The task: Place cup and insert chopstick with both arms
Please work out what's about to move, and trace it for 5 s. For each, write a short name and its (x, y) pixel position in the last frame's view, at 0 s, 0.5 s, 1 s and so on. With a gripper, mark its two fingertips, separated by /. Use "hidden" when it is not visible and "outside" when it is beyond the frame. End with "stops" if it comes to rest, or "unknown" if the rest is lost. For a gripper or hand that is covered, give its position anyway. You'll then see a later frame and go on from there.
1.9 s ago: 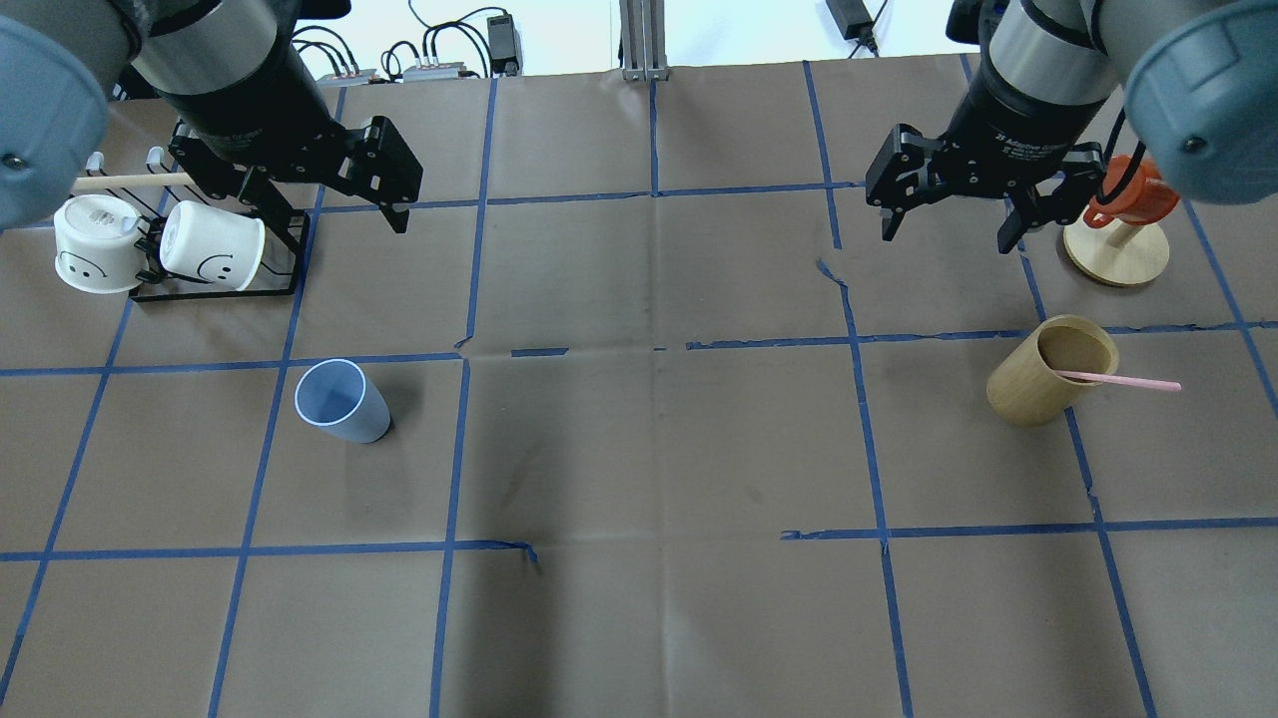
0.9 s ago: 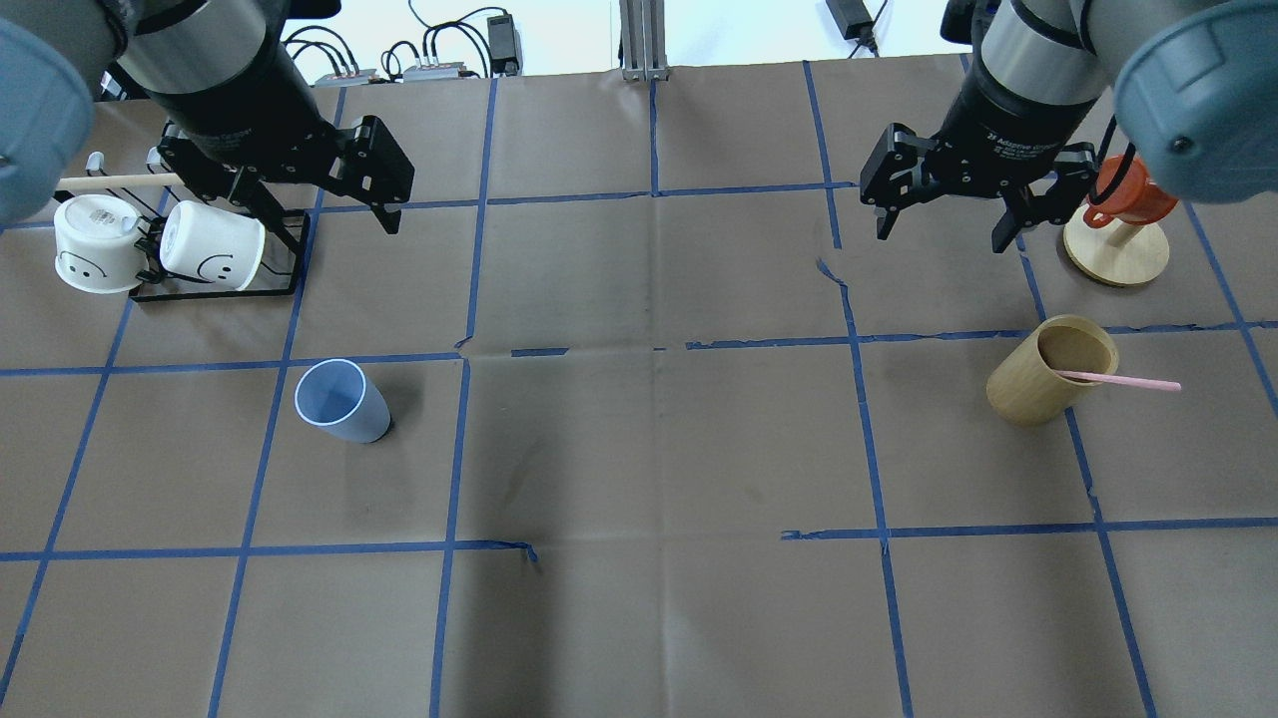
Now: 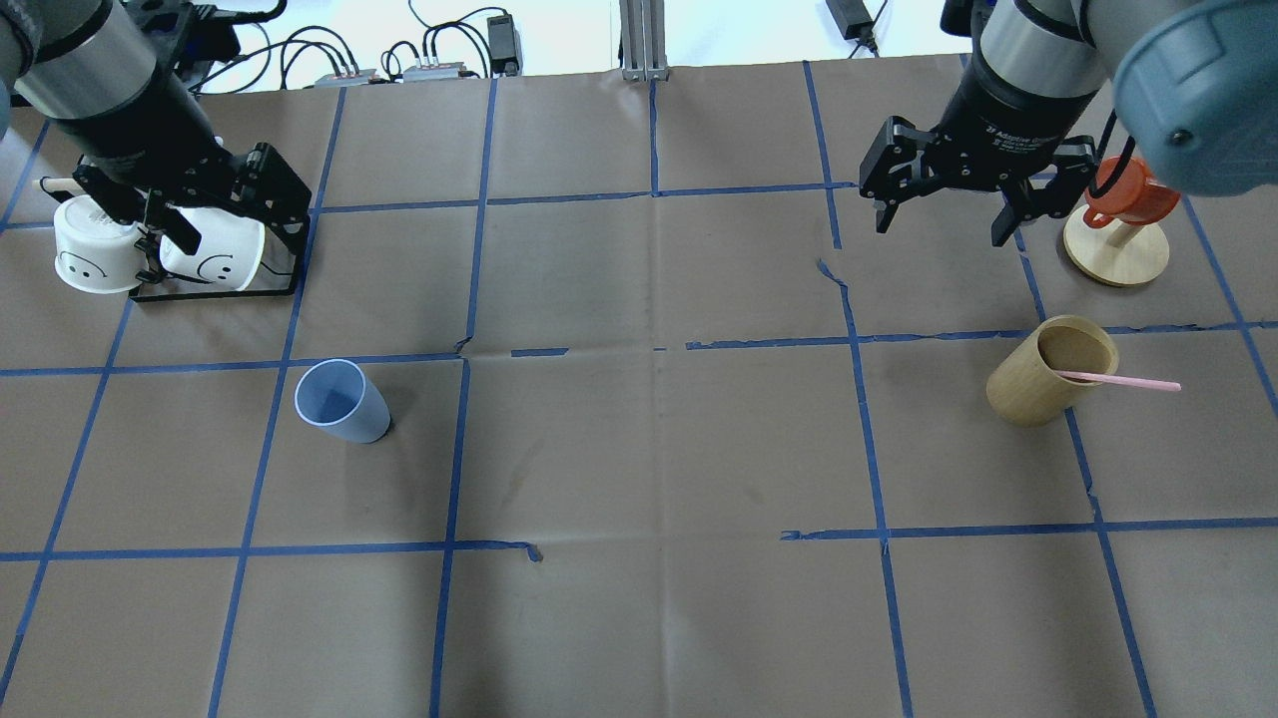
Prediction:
light blue cup: (343, 401) (343, 401) (343, 401) (343, 401) (347, 397) (418, 356) (533, 321) (639, 319) (648, 314) stops
robot's left gripper: (203, 246)/(301, 245) (220, 321)/(302, 322) (258, 386)/(332, 385) (276, 397)/(335, 396) (310, 395)/(314, 395) (373, 358)/(376, 358) (495, 328)/(498, 327) (606, 326)/(608, 325) (615, 323)/(629, 316) (564, 304)/(633, 272) (489, 225)/(578, 204)
robot's right gripper: (886, 224)/(991, 237) (887, 228)/(992, 239) (886, 230)/(991, 241) (893, 236)/(997, 241) (975, 256)/(1072, 244) (1074, 326)/(1159, 305) (1106, 367)/(1188, 342) (1110, 380)/(1188, 356) (1112, 400)/(1167, 384) (1128, 406)/(1147, 401) (1145, 397)/(1154, 395)

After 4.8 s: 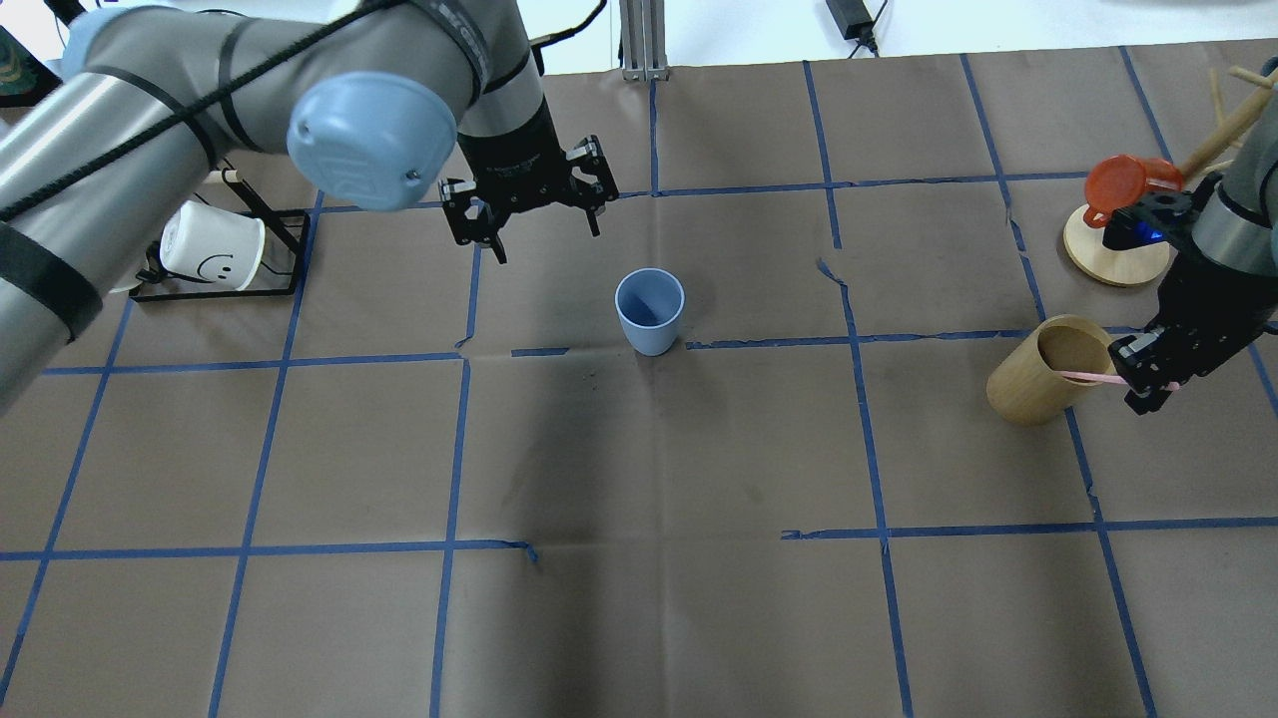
pink chopstick: (1102, 379) (1104, 352) (1147, 313) (1138, 251) (966, 244) (793, 256) (697, 270) (656, 285) (650, 298) (645, 311) (645, 319)
robot's left gripper: (508, 256)/(591, 230) (451, 190)/(547, 178) (381, 197)/(480, 195) (317, 218)/(418, 213) (300, 220)/(403, 214) (291, 221)/(396, 215) (278, 224)/(385, 220) (278, 229)/(384, 225) (274, 228)/(380, 224) stops
robot's right gripper: (1137, 404)/(1147, 402) (1167, 379)/(1176, 377) (1218, 343)/(1228, 341) (1229, 275)/(1241, 273) (990, 260)/(1002, 260) (792, 279)/(803, 281) (692, 287)/(703, 290) (650, 288)/(660, 291) (645, 300)/(654, 303) (639, 306)/(650, 310) (626, 283)/(656, 293)

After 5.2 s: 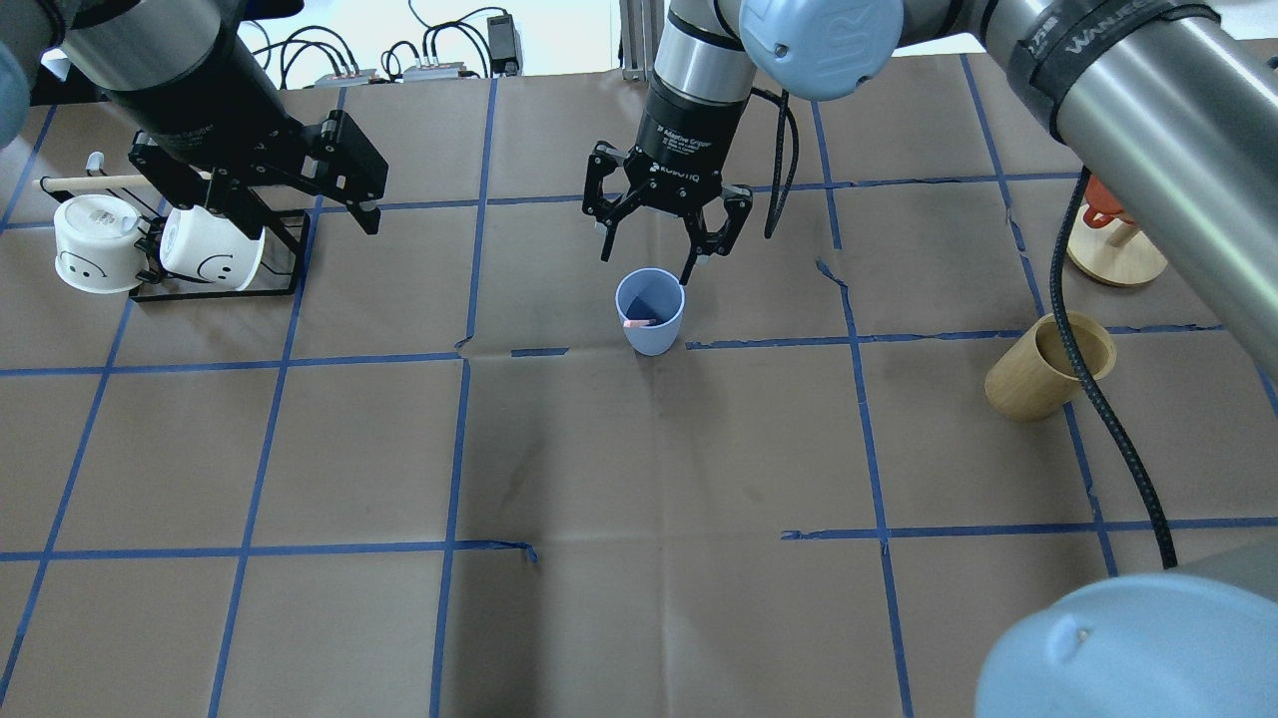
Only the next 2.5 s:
robot's right gripper: (618, 258)/(679, 277) (701, 208)/(795, 224) (851, 220)/(951, 229) (880, 236)/(986, 241) (867, 247)/(974, 249) (874, 256)/(982, 257)

